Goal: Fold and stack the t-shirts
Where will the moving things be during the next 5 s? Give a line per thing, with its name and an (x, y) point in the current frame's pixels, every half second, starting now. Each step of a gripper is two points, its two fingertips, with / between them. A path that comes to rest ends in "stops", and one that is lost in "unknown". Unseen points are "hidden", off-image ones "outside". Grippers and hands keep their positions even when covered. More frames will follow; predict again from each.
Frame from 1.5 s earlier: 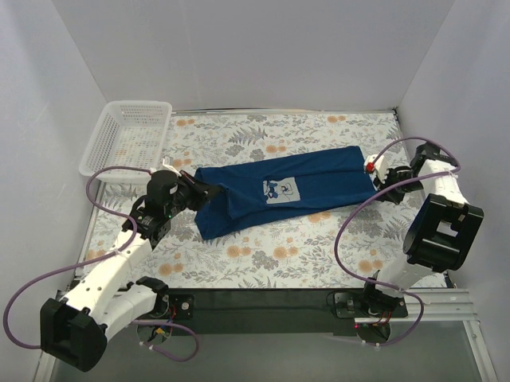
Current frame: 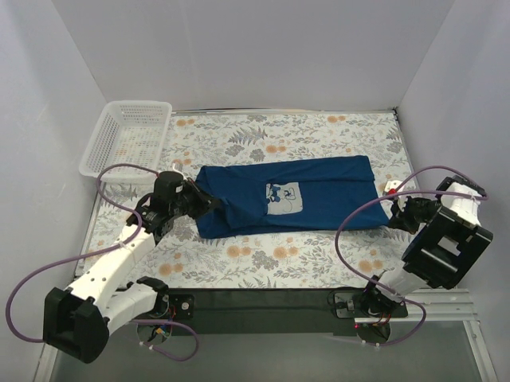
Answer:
robot's left gripper: (220, 202)/(221, 200) (225, 187)/(226, 186) (225, 179)/(227, 177) (224, 175)/(226, 173) (229, 168)/(230, 167) (227, 168)/(229, 167) (225, 171)/(227, 170) (224, 167)/(226, 166) (222, 168)/(224, 167) stops
robot's right gripper: (387, 226)/(388, 225) (383, 211)/(384, 210) (381, 205)/(382, 204) (376, 202)/(377, 201) (376, 201)/(377, 200) (377, 200)/(378, 199) (373, 194)/(374, 193) stops

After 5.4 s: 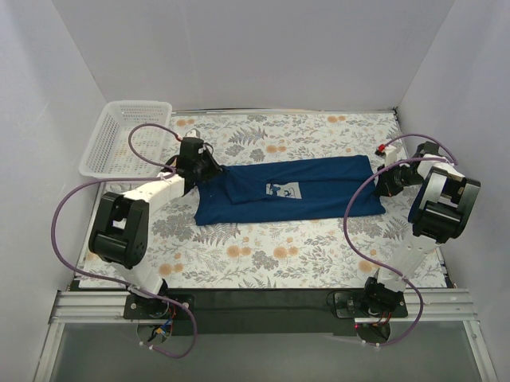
robot's left gripper: (220, 170)/(222, 168) (212, 157)/(227, 149) (186, 182)/(207, 177) (172, 203)/(194, 196) (171, 205)/(193, 198) (171, 206)/(193, 199) (171, 206)/(194, 200) (171, 206)/(194, 200) (180, 209)/(202, 201) (200, 212)/(216, 207) (198, 214)/(212, 211)
robot's right gripper: (373, 194)/(376, 192) (367, 181)/(375, 174) (265, 208)/(267, 192) (237, 199)/(241, 185) (236, 199)/(239, 187) (237, 195)/(237, 193) (255, 171)/(257, 169) (263, 163)/(265, 161) (267, 167)/(279, 156) (335, 199)/(347, 188) (357, 205)/(369, 198)

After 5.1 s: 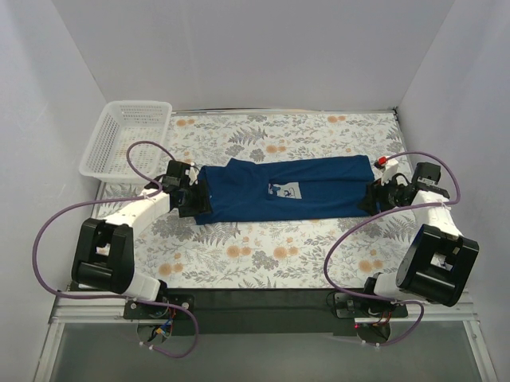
navy blue t-shirt with white print: (287, 190) (287, 190) (287, 190) (287, 190) (287, 190) (287, 190) (288, 193) (290, 195) (291, 201) (291, 204) (291, 206)
robot's left gripper: (198, 214)/(212, 211) (206, 215)/(209, 214) (207, 219)/(209, 218) (208, 217)/(210, 216) (208, 218)/(210, 218) (207, 218)/(209, 217) (203, 214)/(205, 214) (203, 219)/(205, 218) (210, 234)/(212, 233) (205, 242)/(207, 241) (206, 242)/(208, 241)
robot's right gripper: (357, 205)/(369, 199) (361, 205)/(373, 199) (370, 208)/(383, 206) (376, 209)/(388, 208) (377, 208)/(386, 208) (381, 207)/(383, 207) (386, 210)/(388, 209) (389, 212)/(391, 212) (389, 214)/(391, 214) stops

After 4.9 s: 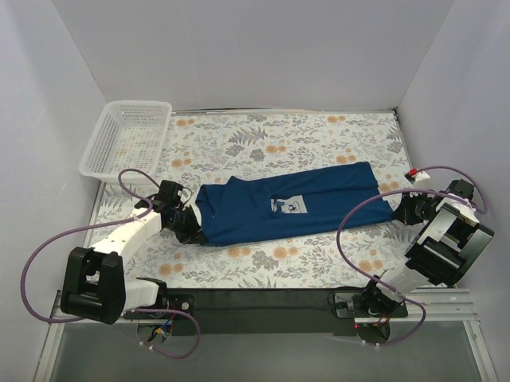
navy blue t-shirt with white print: (291, 206) (292, 208) (292, 208) (292, 208) (292, 207) (292, 207) (292, 206) (287, 199) (284, 193) (282, 186) (281, 184)
robot's left gripper: (206, 242)/(208, 240) (197, 238)/(215, 227) (202, 208)/(215, 201) (202, 196)/(214, 189) (207, 198)/(213, 194) (210, 195)/(212, 193) (209, 191)/(210, 190) (204, 180)/(205, 179) (203, 174)/(204, 173) (205, 160)/(207, 159) (205, 143)/(212, 139)
robot's right gripper: (392, 215)/(394, 215) (391, 215)/(403, 211) (375, 178)/(385, 175) (366, 167)/(375, 166) (363, 165)/(372, 163) (362, 167)/(371, 166) (366, 167)/(367, 167) stops

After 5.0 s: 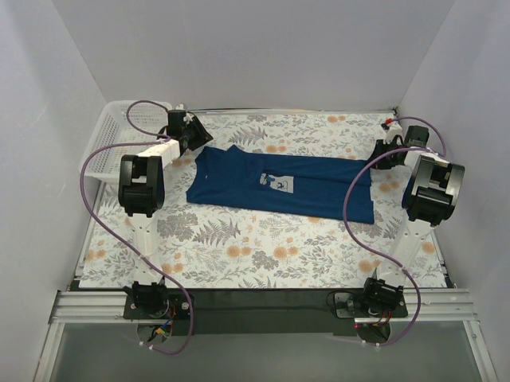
robot's left gripper: (205, 142)/(212, 138) (191, 139)/(206, 132) (188, 195)/(202, 188) (191, 185)/(204, 182) (198, 191)/(204, 190) (193, 193)/(202, 192) (195, 195)/(197, 194) (196, 194)/(198, 194) (197, 195)/(199, 194) (196, 195)/(198, 195) (193, 209)/(195, 208)
robot's right gripper: (365, 164)/(368, 164) (370, 155)/(385, 149) (351, 211)/(358, 201) (363, 209)/(374, 203) (367, 212)/(378, 207) (373, 212)/(384, 209) (373, 212)/(384, 210) (368, 216)/(377, 215) (370, 214)/(371, 214) (374, 209)/(376, 208) (377, 210)/(379, 210)

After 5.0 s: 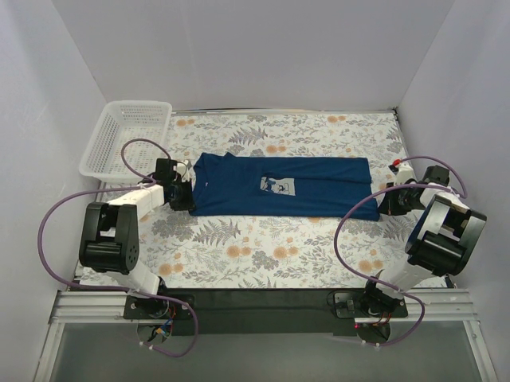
navy blue t-shirt with white print: (283, 186) (283, 186) (283, 187) (282, 188) (282, 188) (281, 189) (281, 189) (281, 189) (295, 192) (301, 195) (302, 196)
robot's left gripper: (193, 208)/(195, 208) (191, 205)/(193, 205) (188, 206)/(190, 206) (186, 212)/(192, 211) (175, 195)/(188, 192) (170, 190)/(190, 181) (184, 215)/(200, 200) (187, 220)/(201, 204) (189, 222)/(202, 206) (207, 217)/(216, 206) (209, 202)/(214, 196)
robot's right gripper: (377, 210)/(379, 210) (378, 210)/(380, 210) (383, 212)/(385, 212) (380, 219)/(384, 219) (376, 203)/(384, 200) (354, 159)/(362, 155) (358, 164)/(367, 161) (358, 164)/(363, 163) (374, 174)/(376, 174) (386, 190)/(399, 190) (389, 182)/(405, 179)

